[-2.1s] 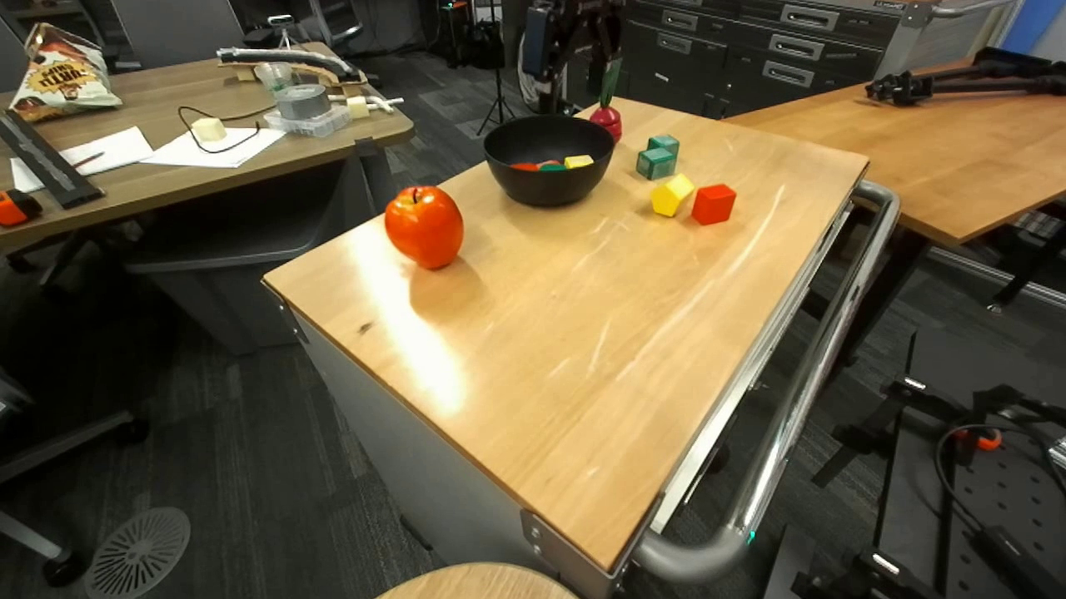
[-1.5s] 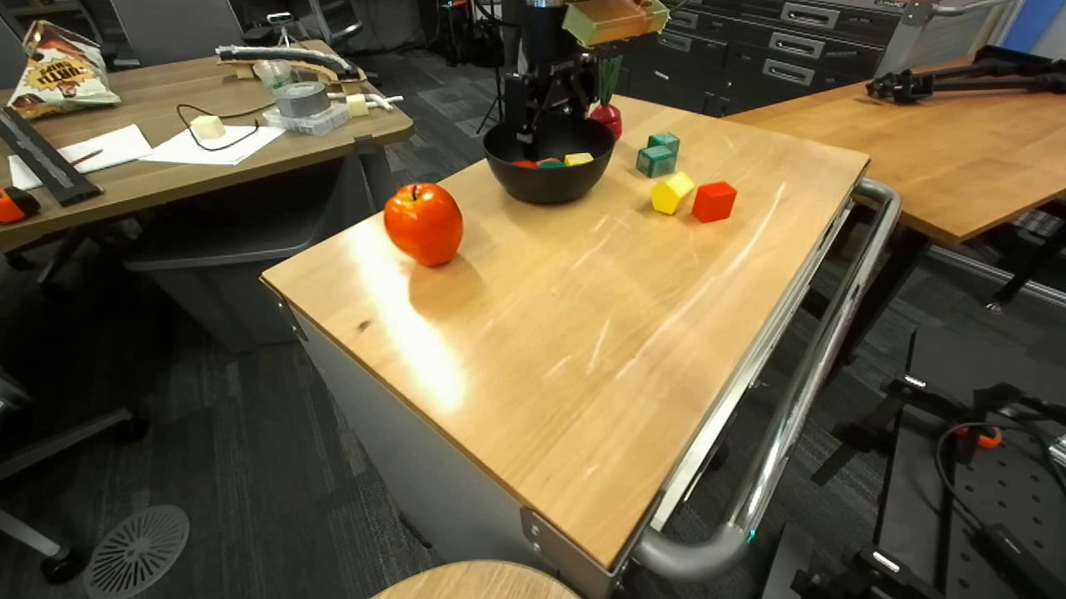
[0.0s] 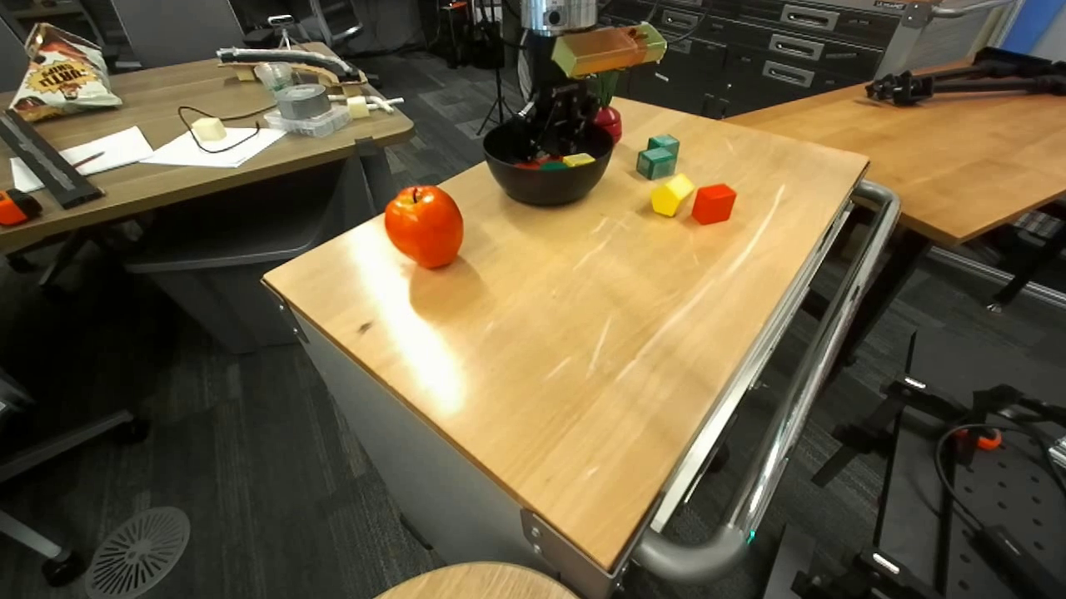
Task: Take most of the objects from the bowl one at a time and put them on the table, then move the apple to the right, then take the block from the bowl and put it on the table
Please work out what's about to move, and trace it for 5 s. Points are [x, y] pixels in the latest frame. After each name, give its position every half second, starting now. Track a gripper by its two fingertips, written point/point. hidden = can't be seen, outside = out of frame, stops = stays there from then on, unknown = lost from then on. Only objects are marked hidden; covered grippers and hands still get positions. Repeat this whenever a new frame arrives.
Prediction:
red cube: [526, 171] [528, 169] [530, 168] [531, 167] [536, 165] [543, 161] [547, 159] [552, 154] [563, 125] [574, 96] [598, 128]
gripper: [564, 174]/[555, 177] [564, 127]/[554, 130] [572, 114]/[532, 123] [564, 144]/[512, 154] [576, 167]/[527, 183] [578, 158]/[533, 182] [577, 151]/[534, 180] [570, 164]/[542, 184] [552, 144]/[534, 155] [572, 94]/[552, 104] [620, 141]/[602, 151]

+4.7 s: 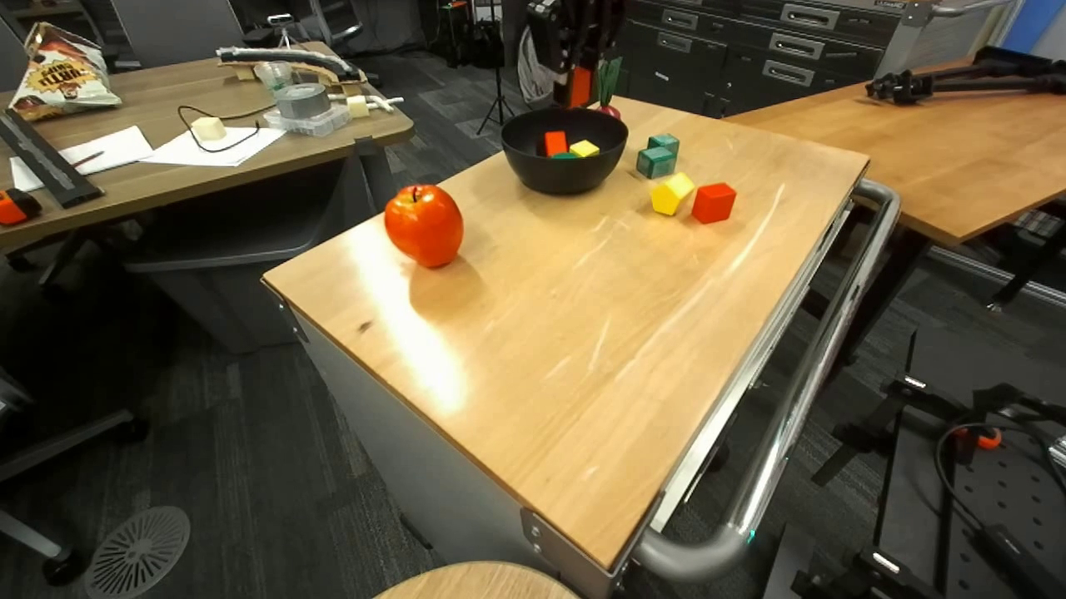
red cube: [578, 86] [608, 149] [627, 192] [630, 205] [632, 219] stops
gripper: [584, 97]/[564, 107] [635, 163]/[618, 174] [629, 216]/[613, 228] [653, 206]/[624, 225] [714, 105]/[675, 115] [677, 45]/[640, 48] [588, 74]/[542, 86] [576, 106]/[528, 121] [587, 122]/[541, 142] [594, 142]/[547, 163] [594, 151]/[553, 169]

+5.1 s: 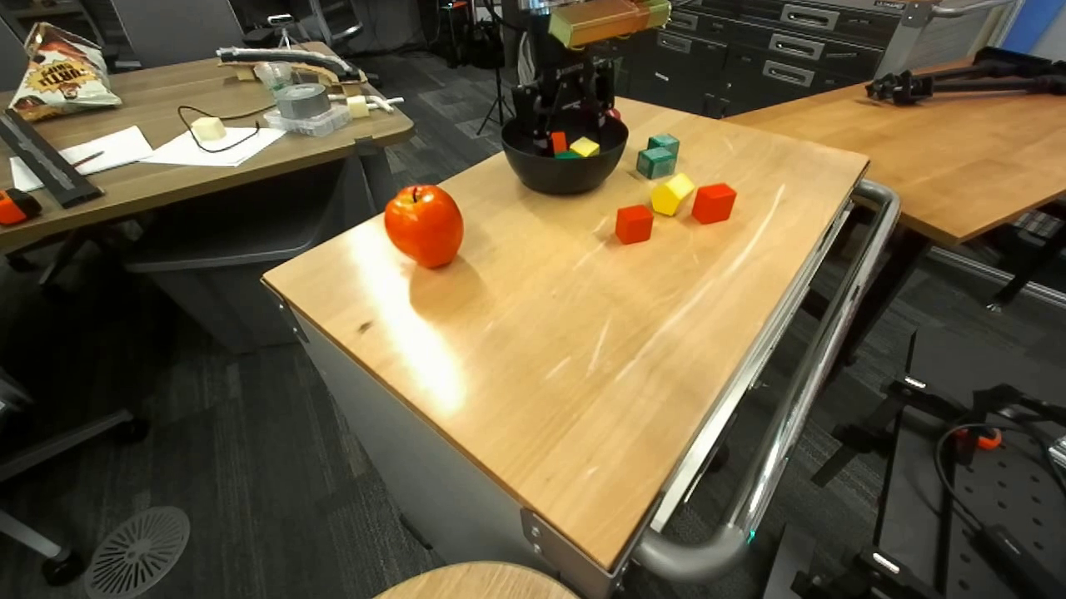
yellow cube: [585, 151] [572, 137] [560, 123] [556, 87] [583, 125] [603, 215] [602, 244] stops
gripper: [592, 150]/[553, 167] [574, 149]/[554, 157] [567, 124]/[546, 131] [550, 58]/[529, 64] [594, 96]/[581, 105] [593, 202]/[584, 217] [593, 208]/[584, 233] [561, 73]/[534, 107] [587, 63]/[544, 82] [593, 101]/[542, 112] [599, 129]/[546, 141]

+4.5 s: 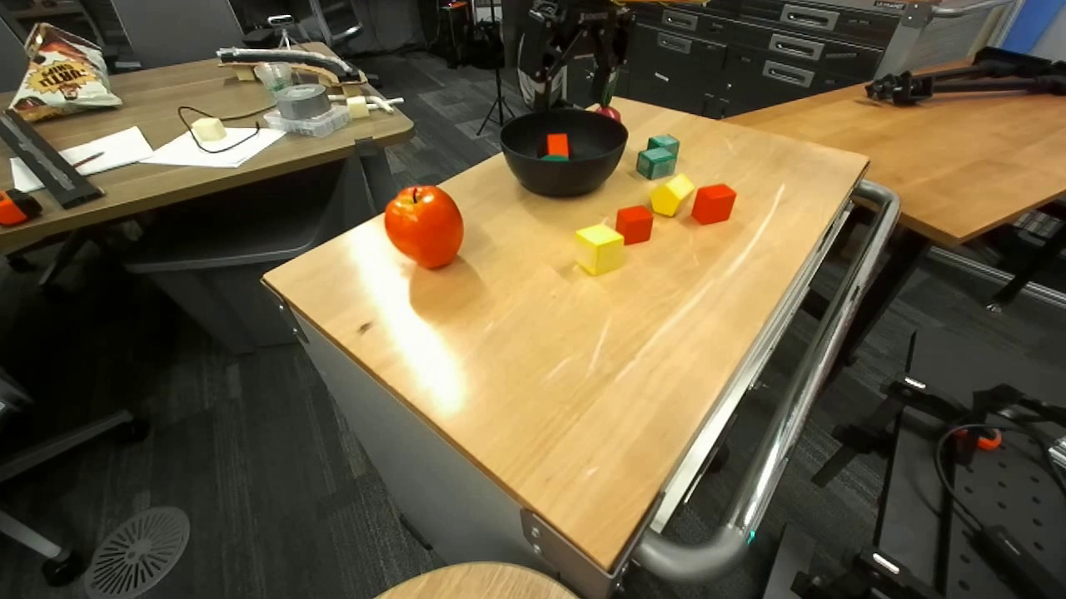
gripper: [594, 104]/[543, 115] [599, 130]/[546, 142] [599, 145]/[547, 158] [590, 161]/[539, 173] [571, 171]/[546, 177] [535, 122]/[535, 122] [561, 92]/[541, 100] [603, 132]/[558, 151] [597, 153]/[550, 171] [587, 171]/[550, 184] [576, 168]/[552, 173]

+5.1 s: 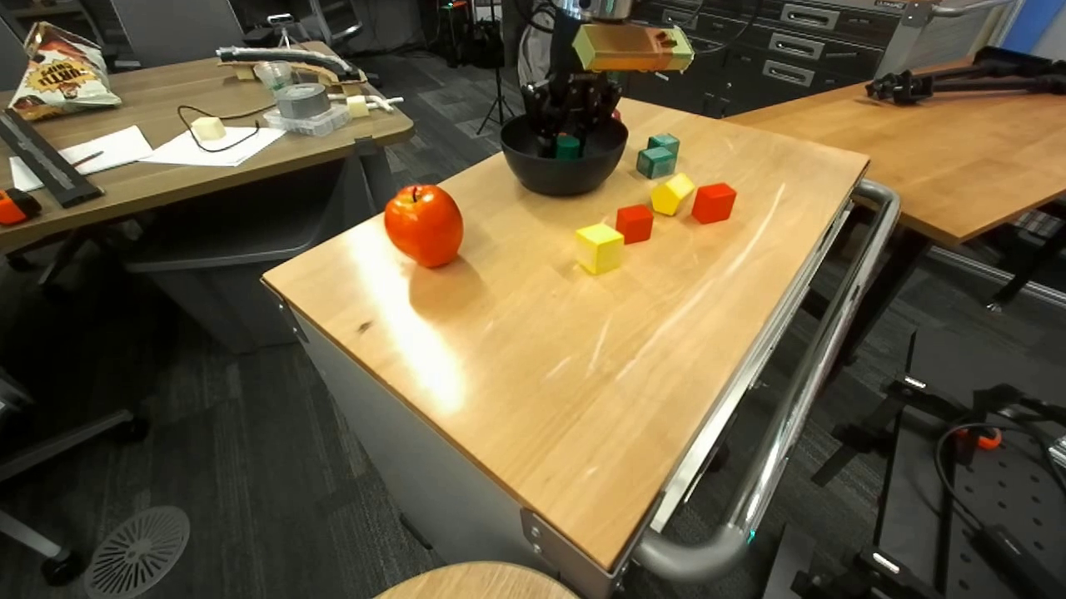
green cylinder block: [566, 150] [582, 113] [613, 145] [601, 197] [565, 199] [529, 201] [508, 192] [489, 182] stops
gripper: [574, 161]/[549, 165] [588, 115]/[565, 118] [615, 155]/[601, 166] [598, 199]/[591, 217] [538, 174]/[529, 192] [531, 204]/[518, 221] [537, 160]/[513, 182] [583, 59]/[547, 80] [590, 97]/[550, 108] [533, 103]/[492, 124] [516, 129]/[478, 157]

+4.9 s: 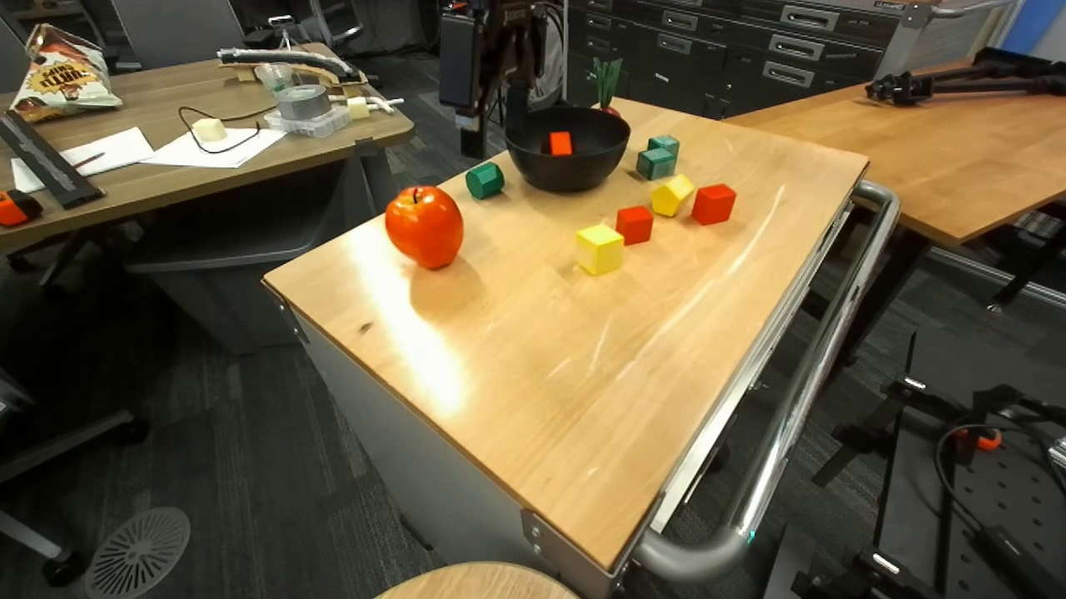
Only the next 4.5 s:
red apple: [425, 226] [425, 226] [425, 226] [425, 226] [425, 226] [425, 226] [425, 226] [426, 225] [424, 214] [416, 200]
gripper: [515, 130]/[477, 158] [532, 123]/[488, 147] [570, 81]/[515, 89] [527, 85]/[465, 92] [454, 141]/[386, 156] [436, 186]/[375, 218] [462, 180]/[406, 223] [465, 187]/[410, 230] [455, 199]/[408, 233] [441, 138]/[388, 163]

